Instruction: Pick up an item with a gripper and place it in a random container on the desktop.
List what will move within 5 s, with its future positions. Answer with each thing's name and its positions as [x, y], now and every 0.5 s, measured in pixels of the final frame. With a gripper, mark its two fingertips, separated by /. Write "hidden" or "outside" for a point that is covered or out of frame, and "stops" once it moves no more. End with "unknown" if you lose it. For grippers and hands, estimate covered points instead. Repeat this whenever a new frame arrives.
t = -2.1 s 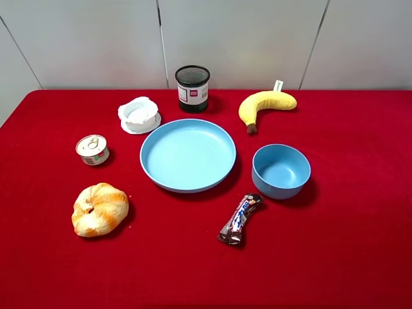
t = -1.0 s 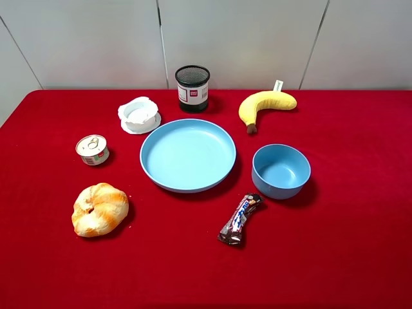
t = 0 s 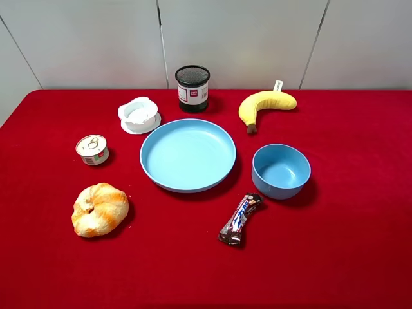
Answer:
black robot gripper: outside outside outside outside outside [334, 31]/[333, 23] [304, 43]/[306, 31] [285, 57]/[290, 41] [281, 74]/[284, 57] [278, 84]/[281, 69] [277, 95]/[278, 80]

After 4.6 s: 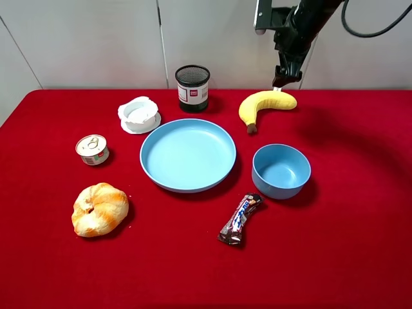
yellow plush banana: [264, 105] [264, 105] [264, 105] [264, 105] [264, 105] [264, 105] [263, 107] [263, 106] [264, 96] [263, 80] [246, 66]
black robot gripper: [277, 86]/[279, 72] [276, 98]/[278, 83] [276, 108]/[277, 92] [275, 112]/[276, 96] [273, 114]/[275, 98] [273, 115]/[275, 99] [283, 117]/[277, 106] [283, 117]/[277, 106] [285, 108]/[279, 96] [283, 93]/[278, 81] [264, 79]/[261, 68]

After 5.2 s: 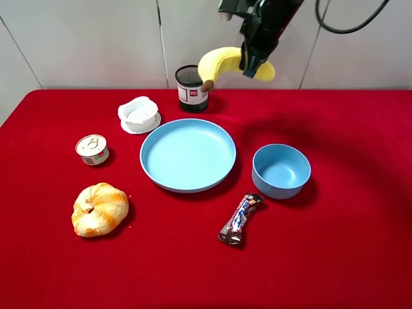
yellow plush banana: [232, 64] [198, 75] [187, 92] [184, 109] [184, 127] [186, 138] [187, 146] [187, 147] stops
black robot gripper: [248, 76]/[247, 65] [210, 86]/[211, 74] [196, 106]/[198, 92] [193, 123]/[196, 109] [193, 141]/[196, 127] [195, 155]/[198, 140] [196, 162]/[198, 147] [195, 163]/[199, 144] [194, 164]/[199, 141] [194, 164]/[199, 139] [192, 160]/[197, 135]

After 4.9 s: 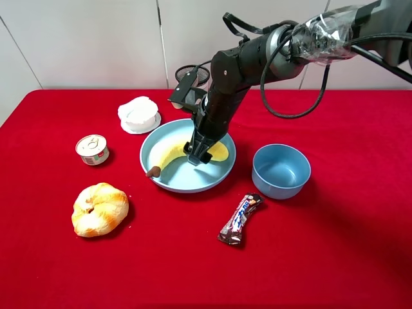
black robot gripper: [193, 164]/[198, 138] [191, 148]/[195, 125] [204, 141]/[207, 117] [216, 133]/[218, 109] [245, 141]/[248, 116] [292, 168]/[306, 135] [336, 196]/[375, 143] [381, 214]/[411, 161] outside outside outside

